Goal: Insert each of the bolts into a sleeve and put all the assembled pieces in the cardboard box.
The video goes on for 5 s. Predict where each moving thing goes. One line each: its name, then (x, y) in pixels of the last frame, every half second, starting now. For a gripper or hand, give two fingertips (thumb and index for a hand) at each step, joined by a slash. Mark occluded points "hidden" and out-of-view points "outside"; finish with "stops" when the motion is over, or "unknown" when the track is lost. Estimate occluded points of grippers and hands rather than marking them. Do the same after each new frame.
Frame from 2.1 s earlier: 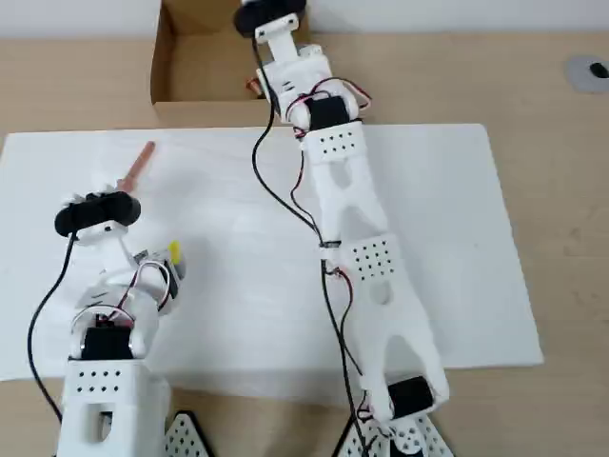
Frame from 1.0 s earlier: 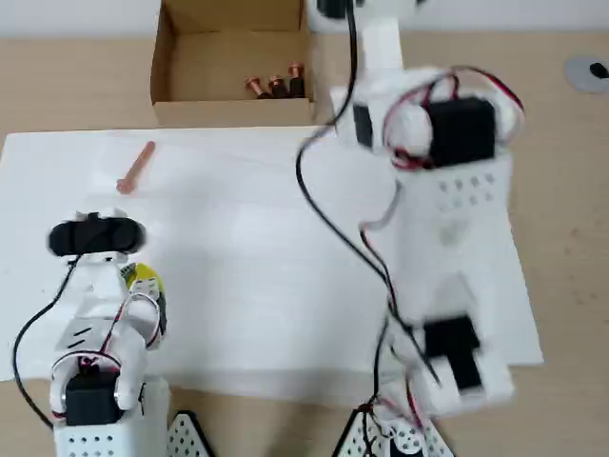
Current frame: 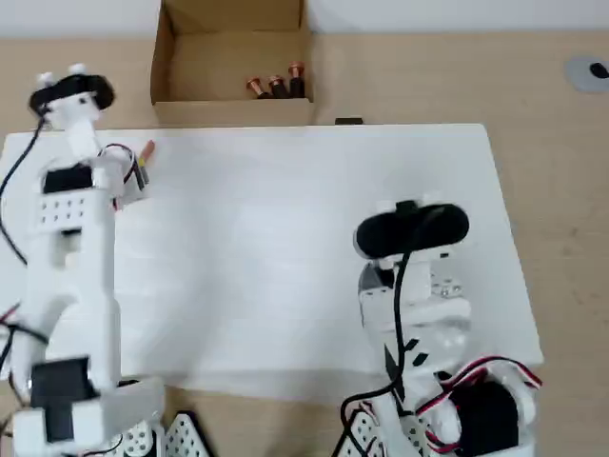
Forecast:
copper bolt: (136, 168) (136, 168) (136, 168) (138, 168) (144, 176) (152, 189) (157, 225) (163, 268) (167, 265) stops
left gripper: (116, 168)/(140, 161) (113, 175)/(137, 172) (118, 166)/(140, 164) (127, 161)/(147, 164) (135, 171)/(151, 179) (140, 187)/(150, 199) (145, 223)/(151, 236) (149, 263)/(153, 276) (152, 245)/(164, 262) (138, 224)/(149, 236) (151, 256)/(143, 284)

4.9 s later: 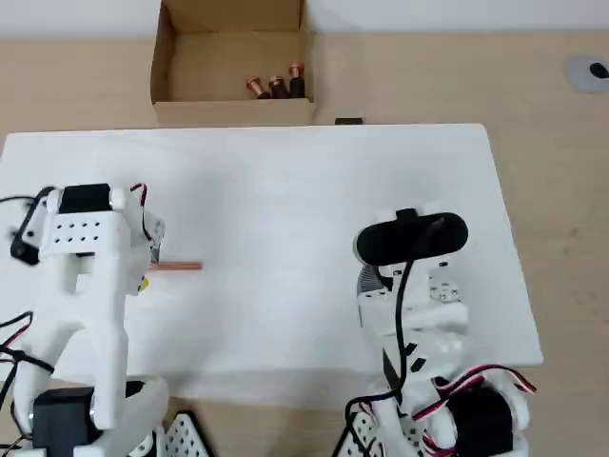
copper bolt: (167, 265) (167, 265) (167, 265) (181, 226) (187, 217) (187, 217) (187, 217) (187, 217) (187, 216) (184, 212) (175, 204)
left gripper: (152, 256)/(144, 286) (144, 257)/(141, 278) (136, 258)/(134, 272) (141, 254)/(138, 266) (110, 193)/(99, 217) (146, 191)/(129, 215) (170, 196)/(153, 221) (172, 195)/(155, 218) (176, 197)/(163, 213) (176, 197)/(169, 208) (168, 186)/(159, 196)

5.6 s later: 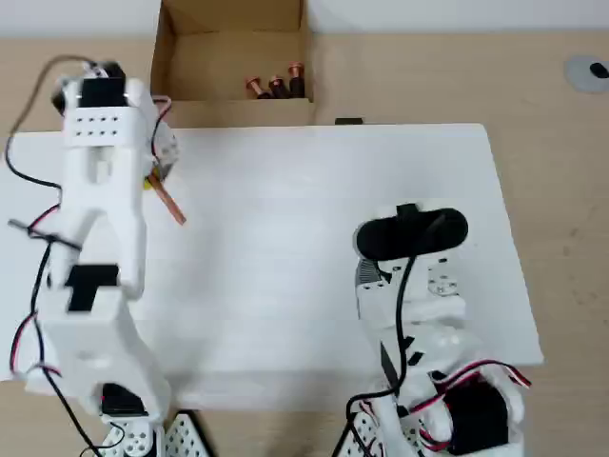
copper bolt: (164, 195) (139, 191) (112, 196) (115, 198) (118, 201) (121, 208) (121, 208) (135, 256) stops
left gripper: (157, 173)/(148, 183) (131, 176)/(133, 178) (105, 190)/(120, 184) (107, 192)/(122, 185) (109, 195)/(125, 188) (112, 204)/(128, 195) (112, 204)/(128, 195) (130, 254)/(144, 246) stops
right gripper: (369, 251)/(390, 248) (366, 249)/(387, 245) (364, 248)/(384, 244) (355, 236)/(375, 232) (346, 229)/(366, 225) (342, 237)/(362, 234) (342, 239)/(362, 235) stops

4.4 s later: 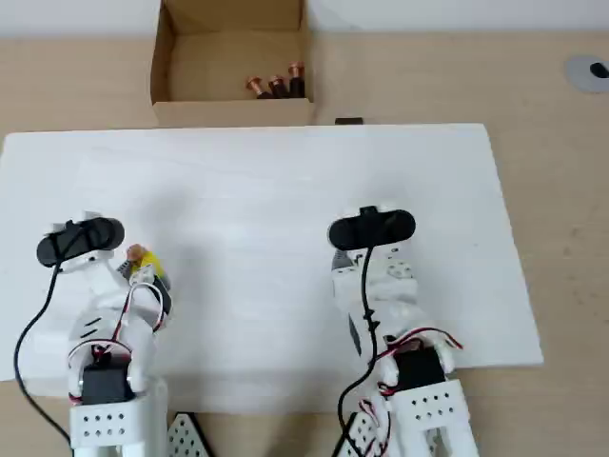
black sleeve: (349, 121) (349, 121) (349, 121) (349, 121) hidden hidden (343, 206) (339, 208) (335, 210) stops
human hand: outside outside (558, 318)/(540, 287) (467, 235)/(454, 201) (374, 157)/(364, 132) (342, 155)/(329, 140) (346, 208)/(321, 191) outside outside outside outside

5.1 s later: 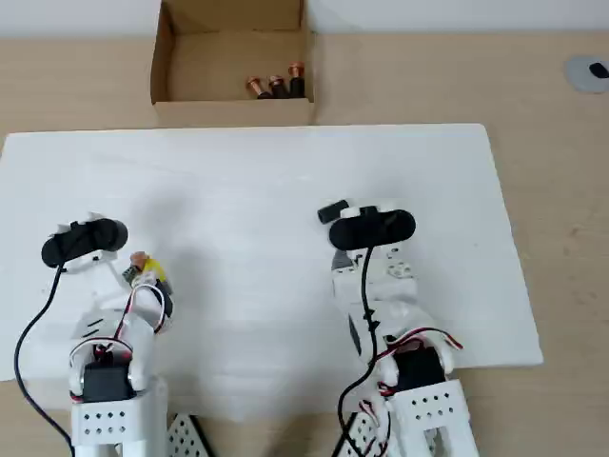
right gripper: (343, 243)/(363, 239) (343, 243)/(363, 239) (345, 243)/(366, 233) (348, 243)/(370, 228) (346, 229)/(367, 209) (339, 210)/(354, 185) (334, 214)/(339, 186) (338, 220)/(339, 193) (341, 223)/(340, 199) (341, 225)/(340, 203) (334, 223)/(338, 206)

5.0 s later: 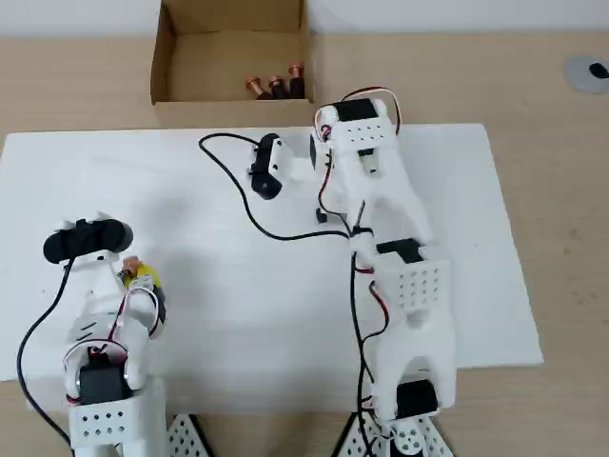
copper bolt: (132, 270) (132, 270) (107, 254) (79, 234) (97, 248) (115, 238) (122, 211) (165, 230) (209, 248) (214, 242) (208, 231)
black sleeve: (330, 215) (330, 206) hidden (354, 88) hidden (360, 183) (258, 231) (247, 249) (237, 267) (233, 268) (231, 266)
left gripper: (127, 271)/(142, 264) (126, 271)/(141, 263) (98, 253)/(115, 244) (65, 232)/(84, 223) (81, 244)/(103, 236) (101, 235)/(121, 228) (108, 204)/(128, 196) (148, 215)/(169, 212) (188, 227)/(211, 227) (192, 221)/(216, 221) (187, 209)/(210, 209)
right gripper: (334, 223)/(338, 206) (337, 203)/(344, 188) (347, 151)/(358, 138) (365, 118)/(381, 105) (395, 170)/(418, 159) (350, 189)/(372, 184) (249, 238)/(267, 224) (240, 258)/(257, 241) (230, 278)/(247, 257) (226, 278)/(243, 258) (223, 274)/(241, 255)

